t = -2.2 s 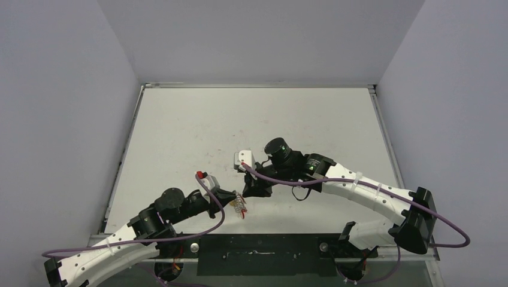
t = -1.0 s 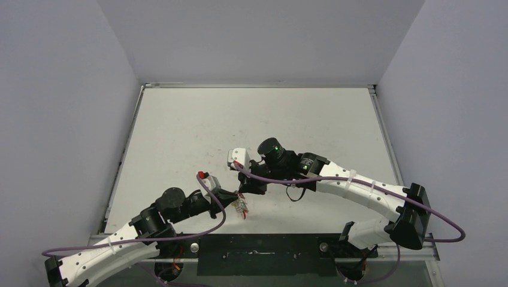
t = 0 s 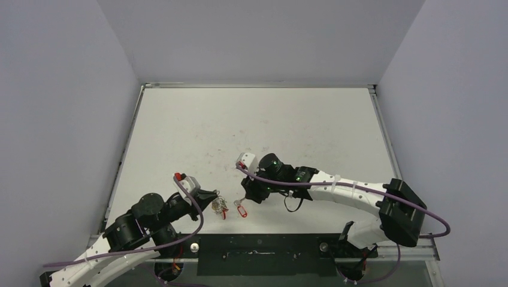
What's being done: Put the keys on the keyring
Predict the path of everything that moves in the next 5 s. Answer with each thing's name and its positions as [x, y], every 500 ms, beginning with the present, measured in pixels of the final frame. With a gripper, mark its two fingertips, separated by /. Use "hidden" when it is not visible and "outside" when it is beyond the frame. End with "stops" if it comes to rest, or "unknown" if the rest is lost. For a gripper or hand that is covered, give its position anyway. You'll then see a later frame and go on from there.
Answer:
metal keyring holder with keys: [219, 205] [217, 204] [217, 205] [217, 205] [222, 204] [234, 204] [239, 204] stops
key with red tag: [240, 209] [240, 209] [241, 209] [241, 209] [246, 202] [252, 195] [250, 198] [244, 200] stops
robot's left gripper: [216, 193]/[217, 195] [212, 194]/[213, 195] [212, 194]/[213, 195] [212, 194]/[213, 195] [216, 194]/[217, 195] [231, 197]/[232, 198] [235, 196]/[236, 197] stops
robot's right gripper: [246, 197]/[250, 188] [238, 203]/[243, 197] [236, 203]/[239, 199] [237, 205]/[239, 203] [243, 194]/[244, 193] [254, 195]/[255, 194] [250, 196]/[250, 194] [243, 196]/[243, 194] [238, 199]/[238, 197] [237, 196]/[237, 194] [238, 195]/[238, 193]

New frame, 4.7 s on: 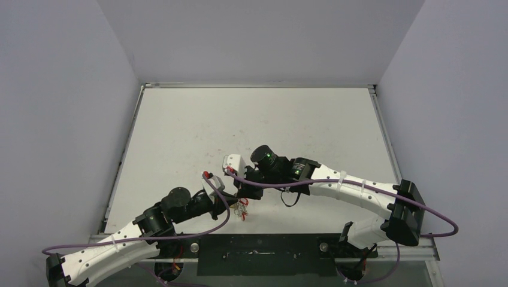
metal keyring holder with keys: [240, 209] [239, 208] [239, 208] [238, 208] [237, 208] [240, 212] [240, 212] [244, 209] [246, 210] stops
key with red tag: [244, 201] [243, 202] [243, 203] [243, 202] [241, 206] [242, 210] [242, 211] [247, 209] [249, 209] stops
robot's left gripper: [237, 198]/[238, 199] [237, 198]/[238, 199] [237, 198]/[238, 199] [236, 198]/[236, 199] [235, 199]/[236, 200] [238, 202]/[238, 203] [238, 202]/[238, 203] [236, 199]/[238, 204] [238, 193]/[240, 202] [244, 195]/[246, 204] [246, 198]/[247, 204]
robot's right gripper: [237, 195]/[238, 194] [240, 195]/[240, 193] [241, 194]/[241, 192] [246, 194]/[250, 180] [249, 194]/[252, 175] [241, 203]/[240, 192] [238, 204]/[237, 202] [241, 201]/[241, 199] [247, 204]/[247, 202] stops

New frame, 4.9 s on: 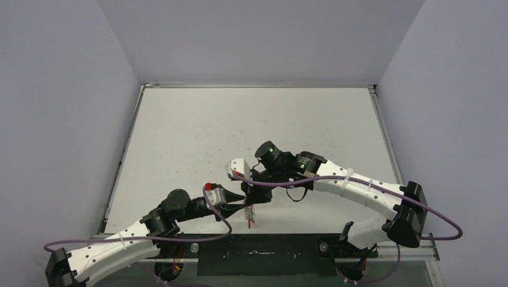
robot's right gripper: [246, 204]/[246, 202] [245, 205]/[245, 201] [249, 203]/[250, 185] [246, 199]/[246, 189] [245, 202]/[244, 192] [245, 200]/[244, 198] [247, 204]/[247, 202] [248, 206]/[248, 204] [248, 207]/[248, 205] [247, 208]/[246, 200] [253, 207]/[251, 191]

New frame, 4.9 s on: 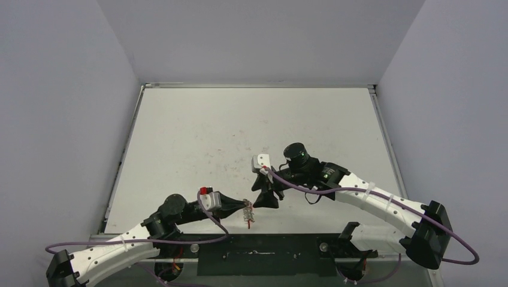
robot's left gripper: [246, 203]/[246, 204] [244, 201]/[245, 202] [244, 200]/[244, 202] [244, 199]/[244, 201] [242, 198]/[243, 202] [238, 194]/[240, 201] [242, 196]/[245, 204] [247, 197]/[248, 203] [247, 201]/[248, 204] stops
robot's right gripper: [253, 205]/[251, 190] [247, 202]/[245, 193] [247, 206]/[243, 189] [244, 201]/[244, 198] [248, 201]/[247, 199] [250, 203]/[250, 201] [250, 206]/[250, 204] [249, 207]/[249, 205] [249, 207]/[249, 205] [249, 207]/[249, 205] [246, 206]/[246, 193]

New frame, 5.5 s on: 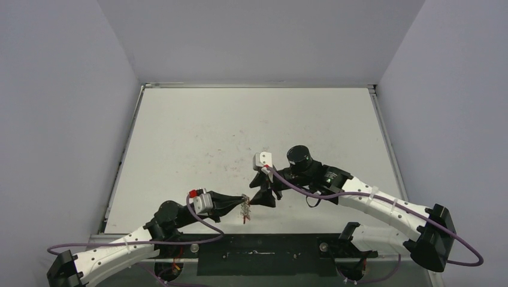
robot's right gripper: [250, 201]/[249, 186] [246, 198]/[246, 196] [248, 198]/[248, 196] [247, 204]/[246, 191] [243, 202]/[243, 195] [243, 201]/[243, 199] [249, 202]/[248, 200] [247, 199]/[247, 197] [247, 202]/[247, 200] [247, 203]/[247, 197] [253, 201]/[252, 188]

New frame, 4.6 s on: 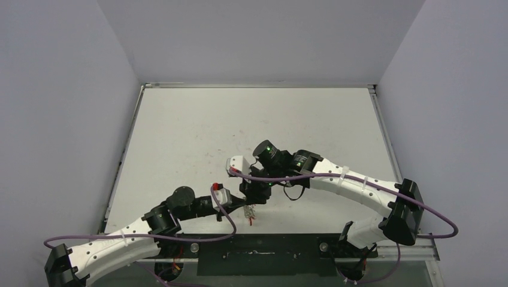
robot's left gripper: [246, 201]/[247, 203] [245, 199]/[245, 201] [245, 199]/[245, 201] [245, 199]/[245, 201] [240, 192]/[243, 202] [239, 191]/[243, 204] [245, 194]/[247, 201] stops

